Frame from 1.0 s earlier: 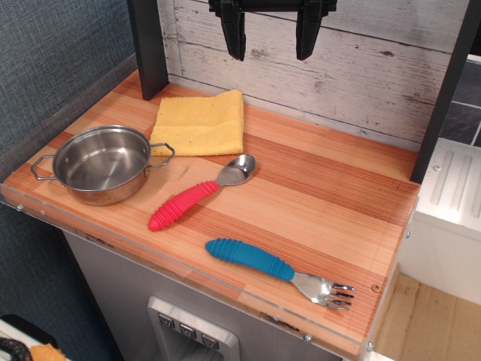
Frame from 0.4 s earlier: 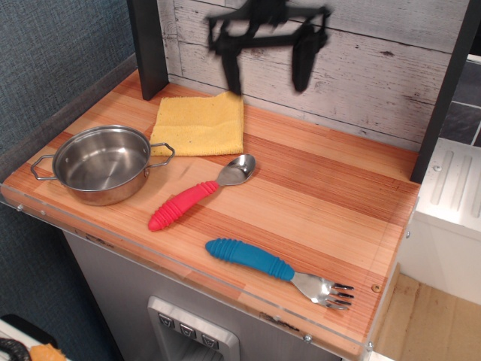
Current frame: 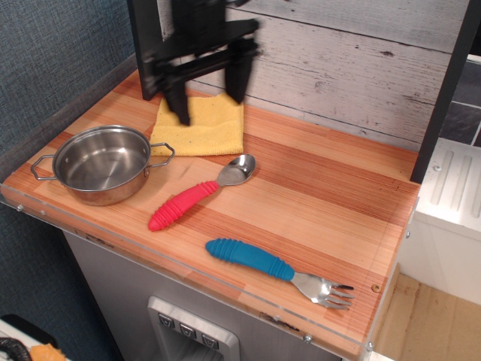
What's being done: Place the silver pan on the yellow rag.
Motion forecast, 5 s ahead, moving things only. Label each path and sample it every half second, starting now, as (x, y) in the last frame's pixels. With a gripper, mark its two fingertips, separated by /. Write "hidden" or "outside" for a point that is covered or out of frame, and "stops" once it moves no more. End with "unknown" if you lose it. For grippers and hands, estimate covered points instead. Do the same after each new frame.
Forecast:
silver pan: (103, 165) (103, 165) (103, 165) (103, 165) (103, 165) (103, 165) (99, 162) (119, 130) (138, 99) (171, 95) (192, 102)
black robot gripper: (186, 125)/(238, 103) (119, 169)/(149, 136) (110, 202)/(113, 156) (116, 208)/(114, 165) (113, 223)/(108, 179) (110, 221)/(106, 181) (110, 204)/(108, 190) (124, 174)/(123, 159) (137, 144)/(138, 128) (161, 138)/(166, 123) (178, 141)/(185, 126)

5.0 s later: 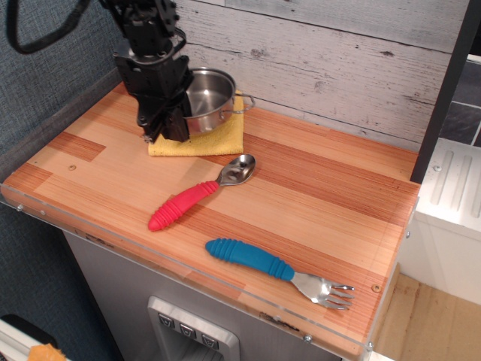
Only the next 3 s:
silver pan: (192, 102) (195, 113) (196, 117) stops
black robot gripper: (178, 141)/(185, 126) (179, 144)/(188, 130) (170, 147)/(191, 116) (157, 103)/(199, 80) (150, 73)/(204, 59) (101, 102)/(161, 90) (53, 132)/(118, 122)

